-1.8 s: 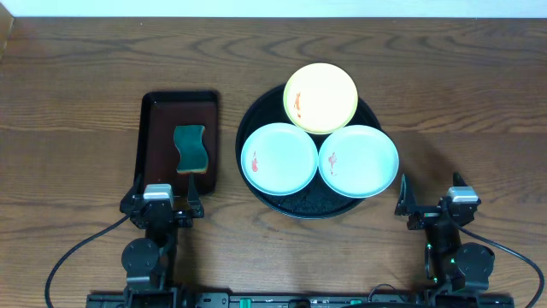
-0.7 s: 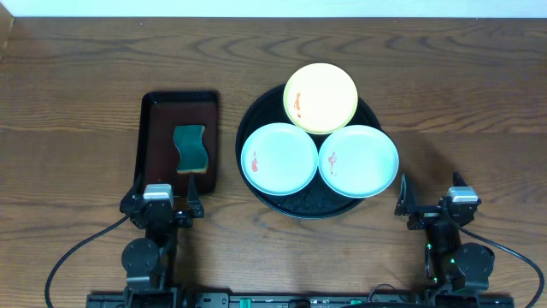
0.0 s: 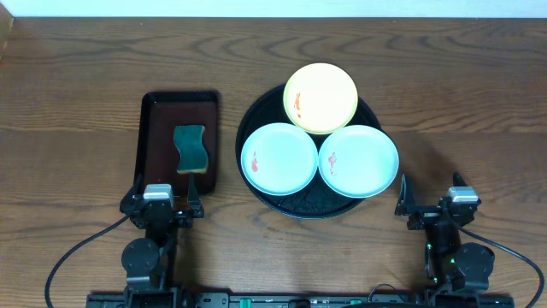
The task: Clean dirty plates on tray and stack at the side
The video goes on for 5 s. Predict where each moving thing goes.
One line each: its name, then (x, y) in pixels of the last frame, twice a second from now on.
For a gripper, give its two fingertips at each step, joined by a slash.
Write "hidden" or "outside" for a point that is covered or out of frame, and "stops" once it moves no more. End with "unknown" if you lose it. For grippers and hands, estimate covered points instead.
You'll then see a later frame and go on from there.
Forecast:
robot's left gripper: (140, 175)/(188, 174) (140, 175)/(188, 174) (141, 175)/(189, 174) (163, 164)/(210, 175) (159, 154)/(209, 167) (170, 131)/(213, 141) (159, 142)/(202, 139) (158, 148)/(201, 143) (161, 167)/(200, 153) (162, 169)/(201, 154) (161, 159)/(201, 146)

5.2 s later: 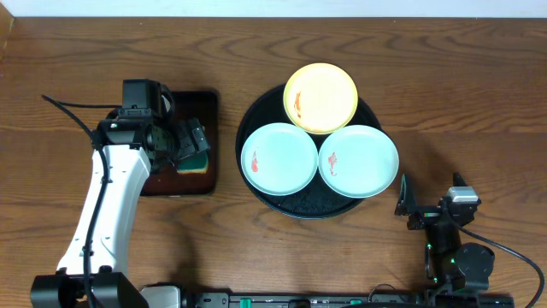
green and yellow sponge: (191, 149) (191, 149) (191, 149) (191, 149) (190, 150) (190, 150) (189, 147) (174, 121) hidden hidden (175, 125)
robot's left gripper: (161, 153)/(201, 140) (157, 145)/(197, 131) (159, 148)/(196, 133) (173, 145)/(207, 137) (173, 151)/(205, 145) (181, 150)/(197, 147) (186, 147)/(191, 146) (170, 116)/(175, 115) (166, 125)/(171, 124) (142, 88)/(148, 85) (153, 101)/(159, 99)

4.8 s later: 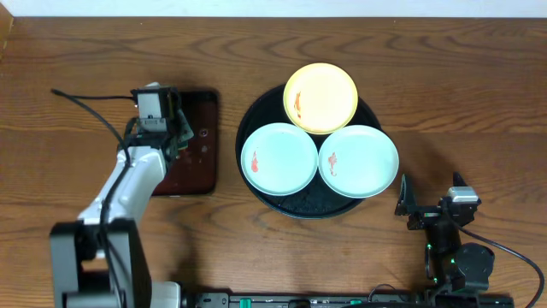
green and yellow sponge: (175, 125) hidden hidden hidden (149, 109) (151, 113) (153, 116) (155, 118) hidden hidden hidden
robot's left gripper: (163, 122)/(168, 120) (158, 107)/(163, 106) (137, 94)/(143, 92) (155, 117)/(161, 116) (139, 102)/(145, 100) (144, 107)/(150, 105) (145, 111)/(151, 109) (148, 116)/(154, 115) (152, 124)/(157, 122) stops
robot's right gripper: (405, 175)/(452, 173) (405, 175)/(453, 173) (407, 174)/(455, 173) (419, 165)/(472, 165) (410, 170)/(470, 154) (380, 135)/(423, 93) (373, 112)/(403, 94) (353, 124)/(391, 108) (326, 119)/(362, 102) (310, 103)/(332, 95) (300, 110)/(326, 105)

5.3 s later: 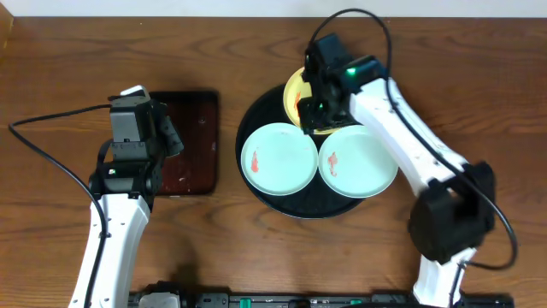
green and yellow sponge: hidden hidden hidden hidden hidden (176, 128) (177, 128) (178, 127) (176, 125) (173, 120) (171, 118)
robot's left gripper: (152, 125)/(158, 123) (152, 125)/(158, 123) (152, 125)/(158, 123) (153, 125)/(158, 123) (161, 120)/(167, 118) (170, 123)/(176, 122) (170, 126)/(175, 125) (169, 124)/(174, 123) (169, 123)/(173, 122) (168, 119)/(173, 118) (166, 113)/(171, 112)
robot's right gripper: (303, 128)/(323, 124) (308, 140)/(318, 137) (308, 142)/(316, 140) (312, 145)/(312, 145) (312, 144)/(312, 144) stops

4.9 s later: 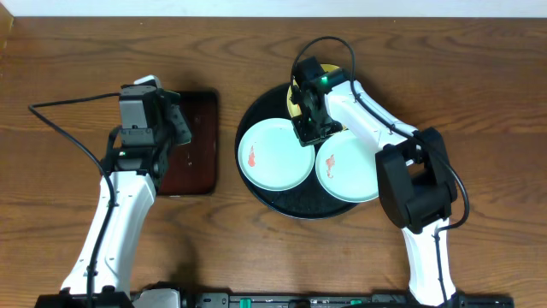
green and yellow sponge: (171, 118) (171, 118) (171, 118) (171, 118) (188, 127) (219, 137) (246, 147) (273, 157) (273, 150) (273, 144) (274, 143)
robot's left gripper: (166, 114)/(172, 112) (166, 113)/(171, 112) (166, 113)/(171, 112) (166, 113)/(171, 112) (177, 119)/(183, 118) (227, 132)/(232, 132) (263, 137)/(268, 137) (267, 150)/(272, 149) (242, 140)/(247, 140) (266, 127)/(270, 127) (263, 140)/(282, 138)

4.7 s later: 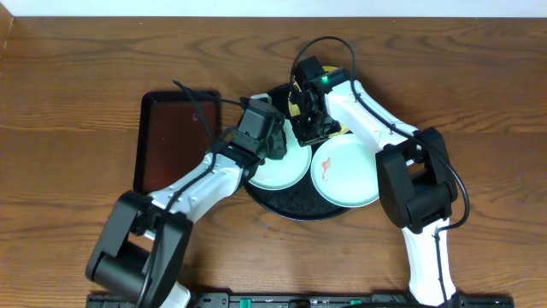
green and yellow sponge: (273, 142) (275, 143) (277, 144) (275, 147) (268, 148) (263, 143) (269, 152) (253, 151) (255, 138) (261, 144) (270, 151)
light blue plate: (273, 153) (273, 154) (273, 154) (273, 154) (271, 155) (270, 155) (269, 155) (262, 153) (262, 153) (264, 156) (265, 157)
light blue plate: (350, 170) (350, 170) (350, 170) (350, 170) (349, 170) (346, 173) (344, 174) (334, 179) stops
round black tray: (308, 151) (308, 151) (308, 151) (307, 151) (305, 152) (303, 152) (301, 153) (295, 154) stops
robot's left gripper: (270, 131)/(275, 130) (263, 139)/(283, 138) (264, 133)/(280, 134) (271, 142)/(273, 142) (255, 146)/(257, 146) (256, 130)/(258, 130) (266, 150)/(268, 150) (231, 147)/(233, 147) (221, 132)/(224, 132) (261, 139)/(264, 139) (271, 146)/(274, 146)

